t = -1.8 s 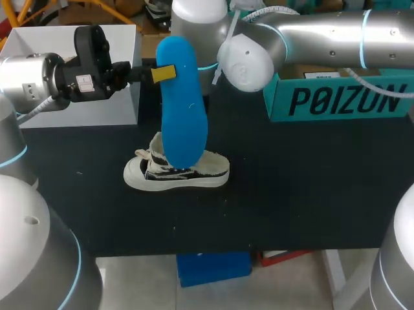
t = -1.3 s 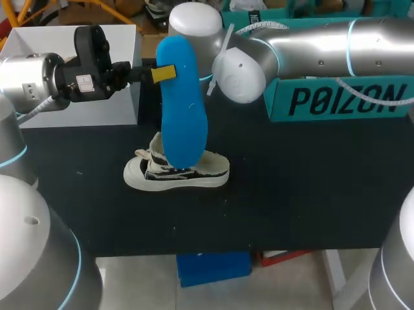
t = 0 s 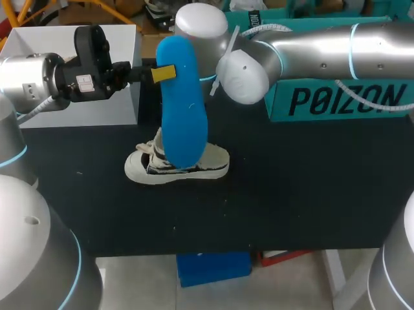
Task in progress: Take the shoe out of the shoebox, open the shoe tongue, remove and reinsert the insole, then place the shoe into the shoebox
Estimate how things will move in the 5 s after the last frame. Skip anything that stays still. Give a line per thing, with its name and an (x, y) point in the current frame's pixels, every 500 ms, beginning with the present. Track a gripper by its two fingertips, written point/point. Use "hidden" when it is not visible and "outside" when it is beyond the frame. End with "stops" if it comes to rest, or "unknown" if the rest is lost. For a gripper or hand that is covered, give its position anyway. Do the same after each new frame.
white and black sneaker: (177, 160) (206, 140) (218, 126) (212, 124) (207, 127) (203, 134) (200, 141) (199, 146) stops
robot's right gripper: (183, 150)/(183, 150) (214, 128)/(215, 128) (228, 114)/(228, 114) (222, 118)/(223, 118) (222, 123)/(222, 123) (216, 133)/(217, 133) (212, 144)/(212, 144) (208, 150)/(215, 151) (202, 134)/(230, 142) (212, 114)/(239, 131) (216, 115)/(242, 133)

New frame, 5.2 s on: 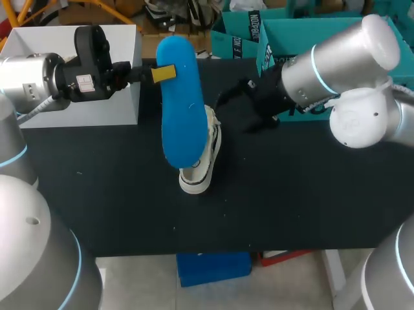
blue and white insole: (183, 104) (183, 104) (183, 104) (183, 97) (185, 70) (199, 72) (194, 90) (189, 109) (180, 146) (184, 165) (198, 150)
robot's left gripper: (175, 68)/(174, 70) (175, 68)/(174, 70) (175, 68)/(174, 70) (175, 68)/(174, 70) (176, 29)/(176, 31) (194, 63)/(194, 66) (193, 73)/(193, 77) (198, 105)/(198, 109) (169, 176)/(169, 178) (178, 197)/(178, 199) (195, 177)/(195, 178)
robot's right gripper: (218, 106)/(240, 129) (229, 100)/(243, 127) (238, 97)/(242, 125) (243, 99)/(239, 124) stops

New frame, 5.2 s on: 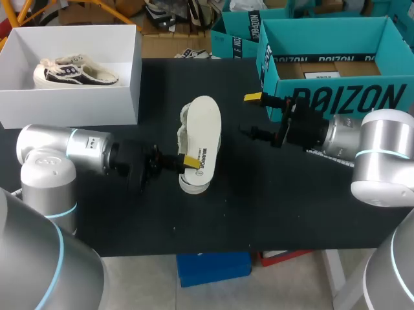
blue and white insole: (202, 139) (202, 134) (202, 128) stops
robot's left gripper: (199, 167)/(199, 168) (201, 153)/(201, 154) (201, 153)/(200, 155) (200, 153)/(200, 155) (200, 153)/(200, 155) (200, 153)/(200, 155) (200, 153)/(200, 155) (199, 148)/(198, 153) (183, 132)/(169, 148) (190, 120)/(166, 130) (202, 119)/(169, 118)
robot's right gripper: (244, 99)/(238, 125) (244, 99)/(238, 125) (243, 98)/(237, 123) (221, 102)/(224, 127) (212, 110)/(215, 128) (199, 117)/(202, 132) (200, 121)/(201, 125) stops

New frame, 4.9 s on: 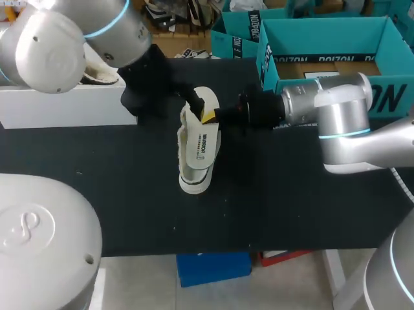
robot's left gripper: (201, 118)/(170, 118) (209, 117)/(171, 117) (219, 123)/(181, 122) (223, 122)/(185, 121) (217, 99)/(181, 99) (213, 81)/(178, 82) (214, 73)/(181, 74) (219, 75)/(186, 76) (223, 89)/(188, 88) (226, 107)/(190, 106) (222, 115)/(184, 115)

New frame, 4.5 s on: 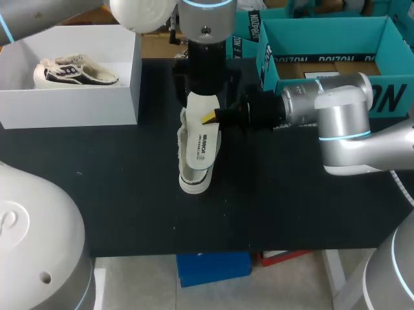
robot's left gripper: (226, 107)/(190, 106) (222, 115)/(184, 115) (218, 110)/(182, 114) (201, 107)/(171, 122) (195, 103)/(174, 123) (192, 103)/(179, 128) (194, 107)/(188, 131) (197, 114)/(197, 130) (202, 120)/(202, 121) (199, 120)/(199, 126) (196, 119)/(196, 128)

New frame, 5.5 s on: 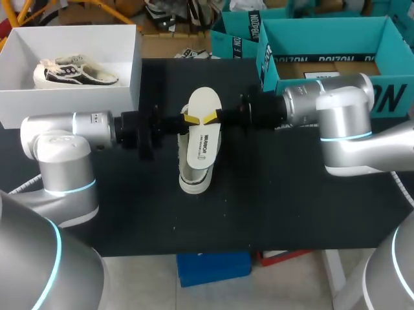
blue and white insole: (204, 128) (201, 134) (195, 147) (184, 163) (178, 173) (173, 180) (177, 176) (184, 167) (192, 160) stops
robot's left gripper: (199, 124)/(199, 125) (198, 126)/(198, 127) (192, 138)/(192, 139) (181, 153)/(180, 154) (177, 162)/(176, 163) (172, 170)/(171, 171) (175, 171)/(174, 172) (183, 159)/(182, 160) (193, 153)/(192, 154) (194, 150)/(193, 151) (200, 147)/(194, 151)
robot's right gripper: (202, 122)/(202, 123) (205, 116)/(209, 131) (224, 120)/(232, 144) (242, 127)/(253, 152) (255, 132)/(268, 159) (259, 134)/(272, 161) stops

